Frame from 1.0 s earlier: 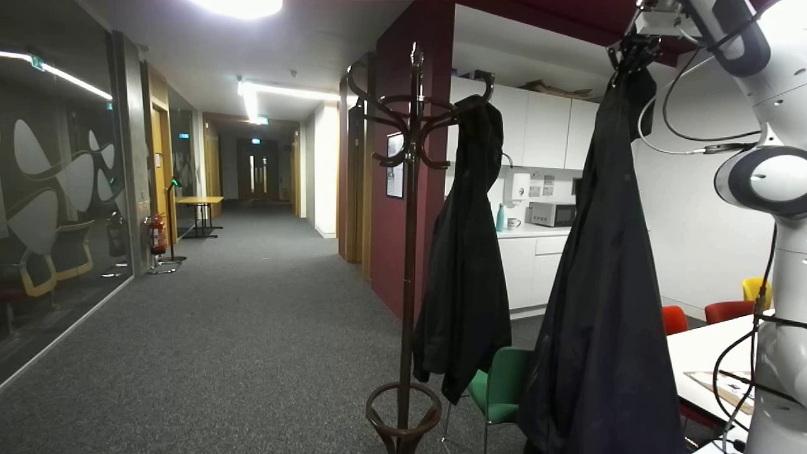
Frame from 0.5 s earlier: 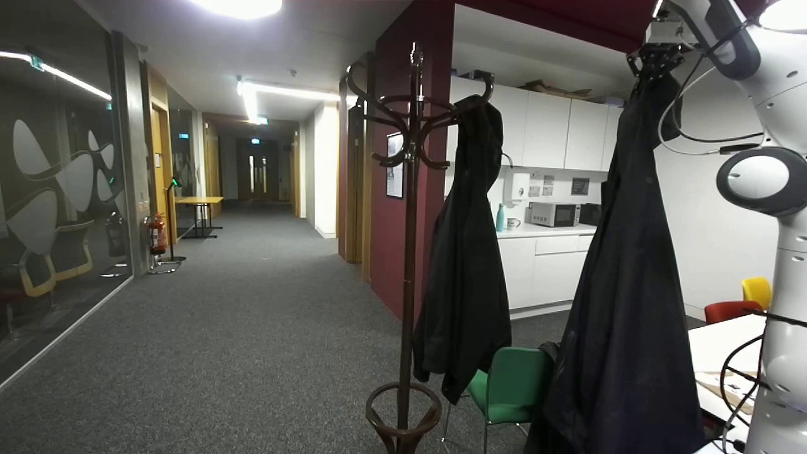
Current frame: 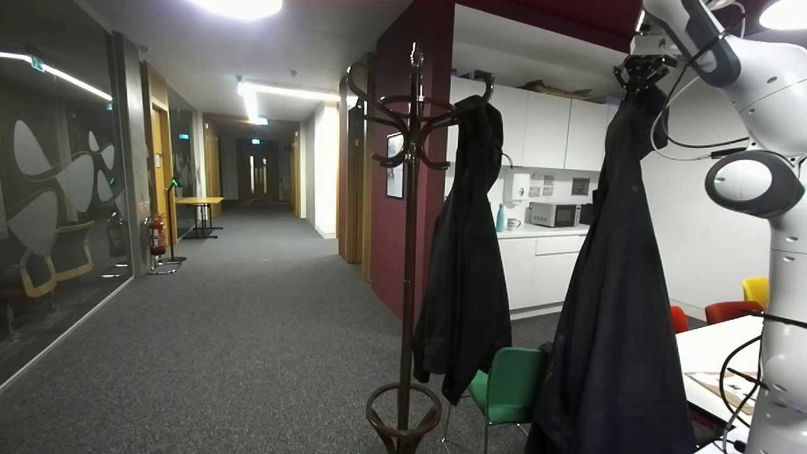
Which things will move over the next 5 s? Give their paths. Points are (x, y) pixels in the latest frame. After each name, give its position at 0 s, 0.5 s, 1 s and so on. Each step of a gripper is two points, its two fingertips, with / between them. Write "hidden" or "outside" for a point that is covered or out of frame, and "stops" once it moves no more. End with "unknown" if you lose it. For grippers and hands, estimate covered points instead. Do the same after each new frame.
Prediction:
long black coat: (617, 317) (617, 319) (618, 322) (638, 327) (628, 335) (614, 339) (623, 343) (623, 343) (619, 343) (611, 345) (603, 349)
gripper: (629, 104)/(628, 104) (626, 107)/(625, 107) (646, 117)/(645, 117) (656, 137)/(655, 137) (646, 159)/(645, 159) (650, 169)/(649, 169) (657, 176)/(656, 176) (647, 175)/(646, 175) (625, 169)/(624, 169) (607, 177)/(606, 177) (583, 180)/(582, 180)

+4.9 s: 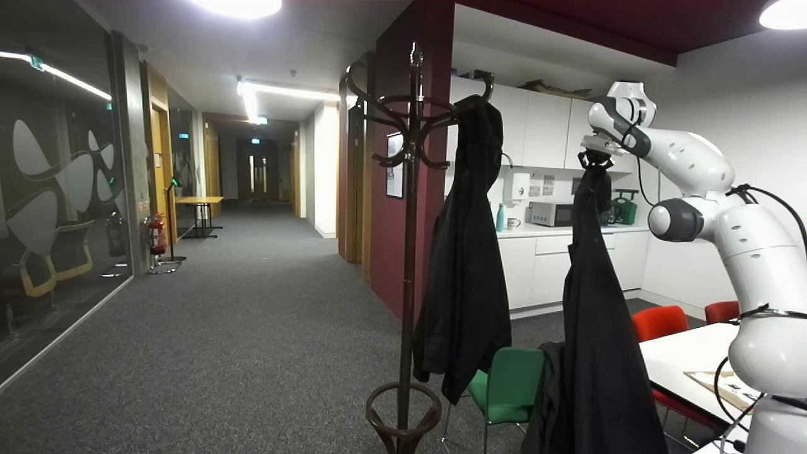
long black coat: (604, 348) (602, 350) (599, 353) (597, 357) (590, 361) (584, 364) (581, 367) (573, 384) (576, 401) stops
gripper: (588, 180)/(588, 179) (582, 184)/(582, 183) (582, 187)/(581, 186) (574, 187)/(573, 186) (563, 198)/(563, 198) (561, 211)/(560, 211) (563, 218)/(560, 217) (570, 219)/(555, 214) (574, 218)/(553, 211) (576, 208)/(555, 201) (581, 174)/(560, 166)

